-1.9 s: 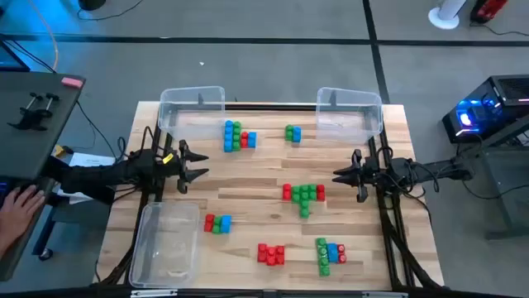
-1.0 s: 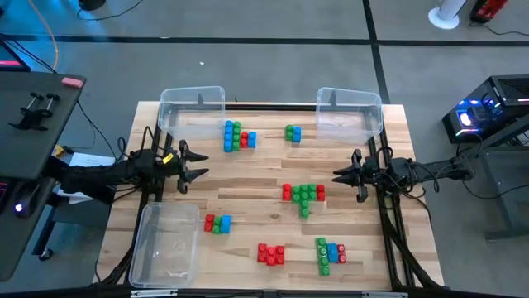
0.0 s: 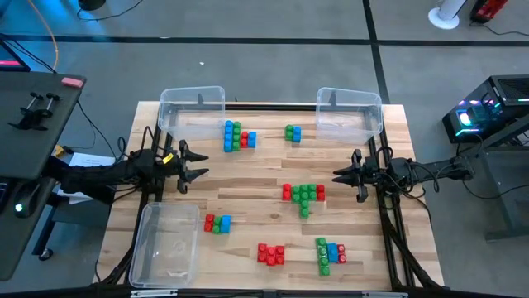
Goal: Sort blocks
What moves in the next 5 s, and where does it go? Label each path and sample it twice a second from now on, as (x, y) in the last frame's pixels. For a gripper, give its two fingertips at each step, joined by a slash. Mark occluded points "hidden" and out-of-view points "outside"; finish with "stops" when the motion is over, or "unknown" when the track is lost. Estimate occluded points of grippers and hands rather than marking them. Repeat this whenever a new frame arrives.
red toy block: (321, 192) (321, 192) (321, 192) (321, 192) (321, 192) (321, 192) (322, 193) (330, 194) (338, 192) (346, 191) (351, 190)
robot's right gripper: (333, 174)/(333, 174) (333, 174)/(333, 174) (333, 174)/(333, 174) (350, 150)/(350, 150) (330, 180)/(330, 180) (325, 191)/(325, 191) (324, 185)/(324, 185) (340, 183)/(340, 183) (355, 181)/(355, 181) (350, 187)/(358, 180) (352, 189)/(358, 184)

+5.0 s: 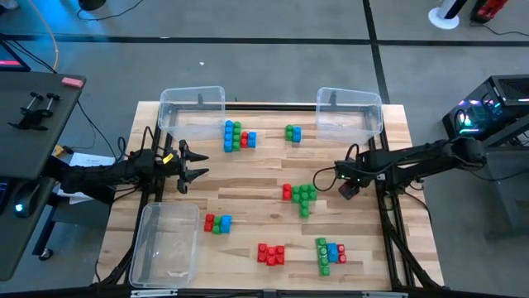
red toy block: (351, 190) (331, 176) hidden hidden hidden hidden (345, 123) stops
small red toy block: (287, 192) (287, 192) (287, 192) (287, 192) (287, 192) (287, 192) (287, 192) (287, 192) (287, 192) (283, 192) (267, 191)
robot's left gripper: (209, 159)/(209, 170) (209, 159)/(209, 170) (209, 159)/(209, 170) (209, 159)/(209, 170) (209, 160)/(209, 170) (200, 142)/(198, 147) (222, 139)/(226, 147) (265, 166)/(269, 174) (292, 190)/(293, 194) (288, 191)/(288, 191) (266, 192)/(266, 192)
robot's right gripper: (352, 189)/(358, 184) (335, 180)/(335, 180) (353, 113)/(353, 113) (341, 100)/(351, 99) (317, 117)/(322, 114) (323, 158)/(329, 152) (330, 162)/(336, 153) (334, 172)/(338, 162) (335, 169)/(340, 159) (334, 166)/(340, 156) (333, 163)/(340, 153)

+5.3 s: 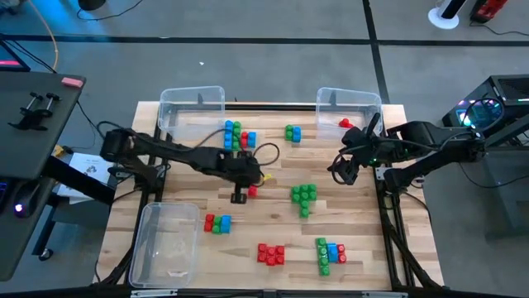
small red toy block: (252, 189) hidden hidden hidden hidden (212, 115) hidden hidden (204, 120) stops
robot's left gripper: (254, 182)/(254, 182) (253, 179)/(257, 185) (250, 182)/(261, 189) (249, 187)/(259, 195) (254, 185)/(257, 189) (207, 117)/(211, 121) (186, 103)/(198, 109) (230, 150)/(234, 160) (215, 197)/(215, 198) (211, 214)/(211, 214) (211, 215)/(211, 215)
robot's right gripper: (333, 162)/(339, 153) (332, 160)/(339, 151) (332, 160)/(339, 150) (332, 160)/(339, 150) (331, 158)/(338, 148) (331, 155)/(338, 145) (328, 153)/(335, 144) (328, 153)/(335, 145) (328, 152)/(335, 143) (325, 154)/(332, 145) (323, 156)/(330, 146)

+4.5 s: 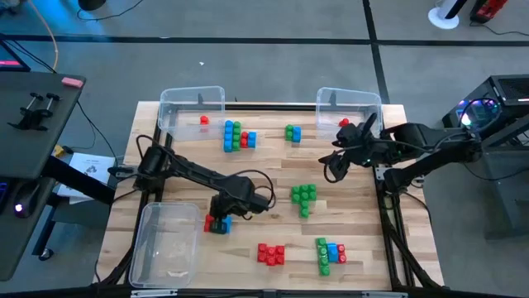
red toy block: (209, 223) (209, 223) (209, 223) (208, 223) (222, 213) (235, 204) (249, 195) (252, 192) (254, 191) hidden hidden
robot's left gripper: (211, 214)/(211, 214) (211, 215)/(211, 215) (211, 213)/(211, 213) (207, 215)/(207, 215) (209, 218)/(209, 218) (218, 194)/(218, 194) (248, 186)/(248, 186) (255, 183)/(255, 183) (257, 187)/(250, 194) (260, 186)/(251, 195) (262, 189)/(252, 196)

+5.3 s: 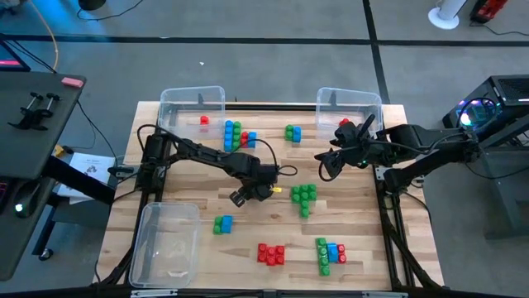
small red toy block: (204, 120) (204, 120) (204, 120) (204, 128) stops
red toy block: hidden (244, 122) (203, 102) (201, 111) (205, 118) hidden hidden hidden hidden hidden hidden
robot's left gripper: (257, 188)/(253, 193) (250, 141)/(250, 145) (197, 92)/(201, 94) (200, 96)/(212, 103) (233, 106)/(239, 115) (242, 114)/(247, 121) stops
robot's right gripper: (321, 152)/(330, 143) (321, 152)/(330, 143) (320, 151)/(329, 143) (317, 145)/(325, 138) (326, 97)/(337, 98) (345, 107)/(355, 104) (343, 122)/(352, 118) (342, 123)/(351, 119) (342, 128)/(351, 123) (344, 132)/(349, 128) (347, 131)/(347, 131)

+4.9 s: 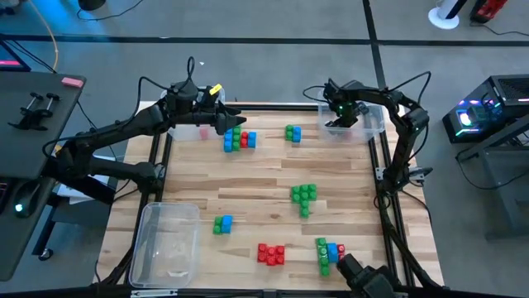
red toy block: hidden (344, 120) (318, 97) (288, 105) (267, 111) (266, 110) (260, 110) (225, 111) (205, 112) (209, 116) (212, 118)
robot's left gripper: (241, 112)/(246, 119) (241, 111)/(246, 120) (240, 91)/(245, 106) (257, 99)/(256, 115) (266, 112)/(263, 127) (268, 110)/(268, 122) (267, 113)/(267, 116) (222, 102)/(225, 105) (192, 114)/(198, 115) (210, 91)/(222, 96) (248, 123)/(248, 123)
robot's right gripper: (347, 131)/(347, 131) (351, 121)/(351, 121) (309, 91)/(309, 91) (276, 97)/(276, 97) (265, 107)/(265, 107) (264, 108)/(264, 108) (263, 108)/(264, 107) (275, 92)/(279, 87) stops

